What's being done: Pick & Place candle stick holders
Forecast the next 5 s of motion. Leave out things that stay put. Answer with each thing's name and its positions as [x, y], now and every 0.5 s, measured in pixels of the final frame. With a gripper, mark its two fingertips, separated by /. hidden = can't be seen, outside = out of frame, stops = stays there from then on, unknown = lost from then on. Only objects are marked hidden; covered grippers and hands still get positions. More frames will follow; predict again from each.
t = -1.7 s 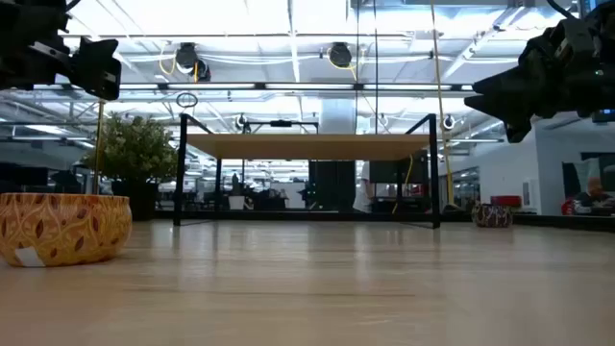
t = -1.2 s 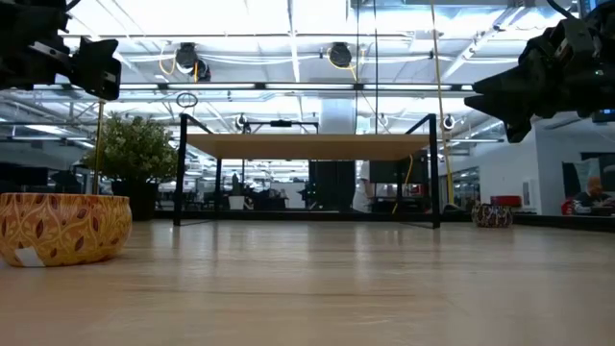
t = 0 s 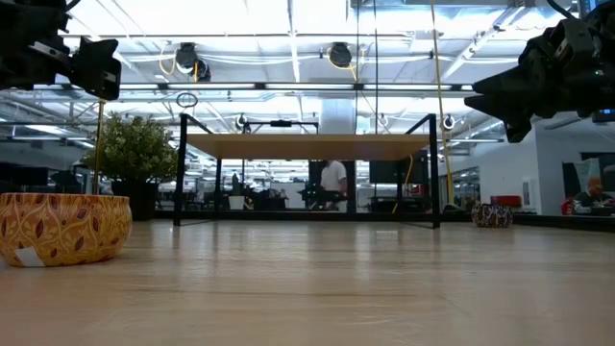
robot's left gripper: [113, 46]/[58, 17] [113, 46]/[58, 18] [114, 41]/[59, 16] [145, 13]/outside outside outside outside [145, 7]/outside [117, 43]/[117, 19] [117, 43]/[116, 19] [117, 48]/[117, 13]

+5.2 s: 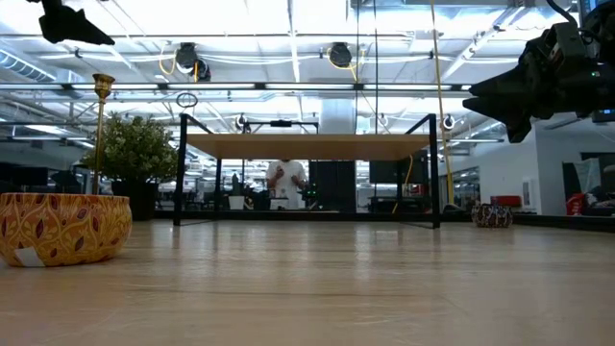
robot's left gripper: [117, 46]/[115, 3] [103, 29]/outside [85, 59]/[87, 32] [81, 63]/[85, 46] [80, 63]/[85, 45] [95, 52]/[101, 27] [94, 68]/[104, 55] [94, 83]/[107, 82] [96, 84]/[109, 83] [106, 89]/[117, 95] [100, 80]/[120, 86]

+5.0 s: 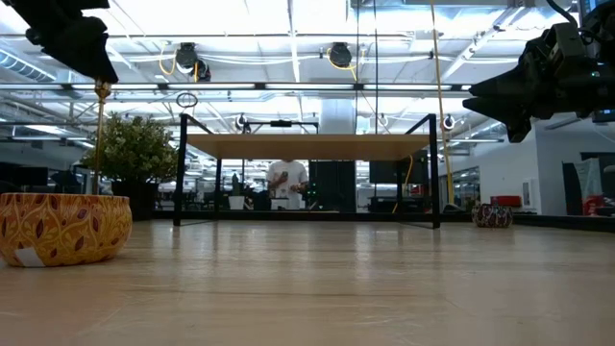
robot's left gripper: [100, 80]/[120, 86] [95, 86]/[121, 86] [95, 86]/[121, 86] [94, 86]/[119, 87] [95, 85]/[121, 86] [103, 88]/[117, 90] [107, 89]/[114, 90] [102, 89]/[115, 90] [101, 85]/[123, 86] [99, 93]/[122, 98] [106, 99]/[117, 102]

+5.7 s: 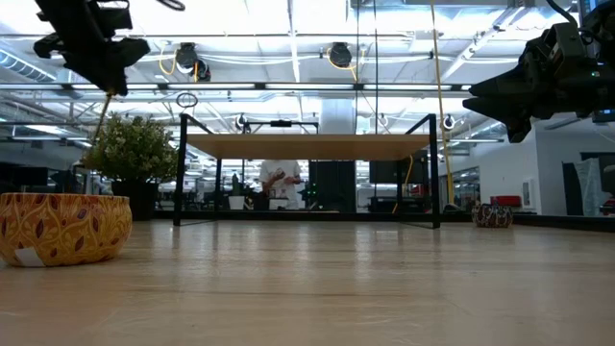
gold candlestick holder: [93, 146] [121, 132] [129, 111] [131, 88] [162, 60] [236, 26] [242, 46] [237, 72] [241, 83] [246, 94] [244, 96]
robot's left gripper: [120, 94]/[129, 95] [132, 78]/[141, 76] [139, 61]/[147, 55] [143, 38]/[150, 29] [177, 21]/[183, 10] outside [247, 1]/outside [248, 34]/[257, 32] [248, 44]/[257, 42] [253, 58]/[261, 56] [250, 60]/[257, 59]

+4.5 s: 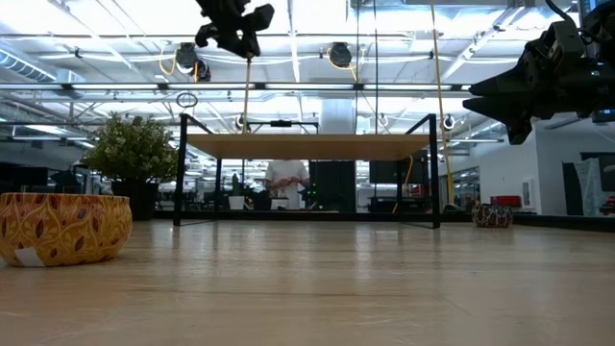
robot's left gripper: [253, 58]/[261, 56] [250, 60]/[257, 59] [246, 62]/[257, 60] [244, 57]/[253, 55] [244, 58]/[255, 56] [241, 61]/[258, 57] [239, 62]/[259, 56] [235, 60]/[255, 55] [232, 46]/[252, 40] [219, 14]/[237, 5] outside

